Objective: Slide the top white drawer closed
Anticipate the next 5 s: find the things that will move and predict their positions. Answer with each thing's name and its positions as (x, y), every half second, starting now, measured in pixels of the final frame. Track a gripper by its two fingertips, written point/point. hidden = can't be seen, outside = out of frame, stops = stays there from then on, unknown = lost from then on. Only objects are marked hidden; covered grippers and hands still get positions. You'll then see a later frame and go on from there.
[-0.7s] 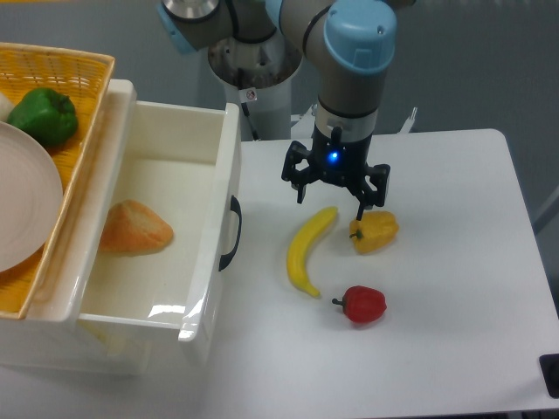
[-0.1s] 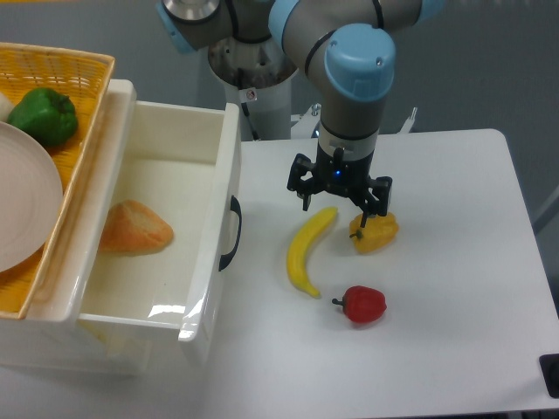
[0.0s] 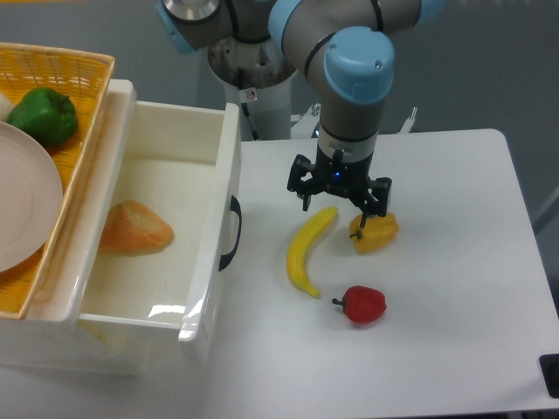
white drawer with black handle: (157, 225) (157, 225) (157, 225) (157, 225) (157, 225) (157, 225) (157, 225) (154, 225) (146, 224) (130, 221) (113, 219)
triangular golden bread: (133, 229) (133, 229) (133, 229) (133, 229) (133, 229) (133, 229) (133, 229) (131, 228) (124, 227) (108, 225) (96, 224)
gripper: (362, 223)/(309, 208) (352, 224)/(302, 210) (344, 232)/(293, 224) (331, 246)/(283, 239) (321, 257)/(274, 249) (309, 261)/(263, 252) (301, 264)/(254, 254) (295, 265)/(248, 255) (287, 266)/(240, 254) (269, 267)/(222, 254) (249, 270)/(202, 253)

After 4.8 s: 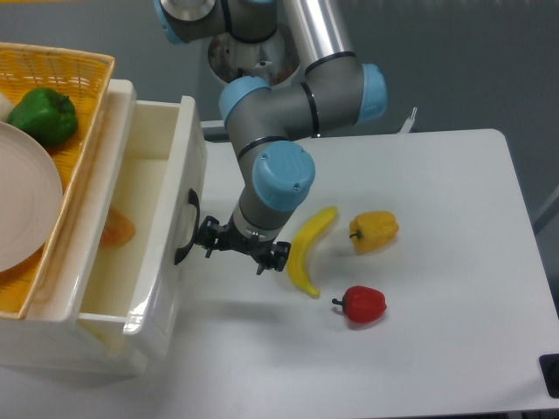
white drawer with black handle: (120, 220) (105, 219) (90, 217) (81, 216) stops
gripper: (257, 269)/(210, 254) (241, 271)/(194, 253) (224, 272)/(177, 252) (220, 272)/(173, 252) (219, 271)/(173, 251) (219, 271)/(172, 251) (218, 271)/(172, 251) (218, 271)/(172, 251) (224, 272)/(178, 252) (257, 271)/(211, 249) (298, 260)/(251, 238)

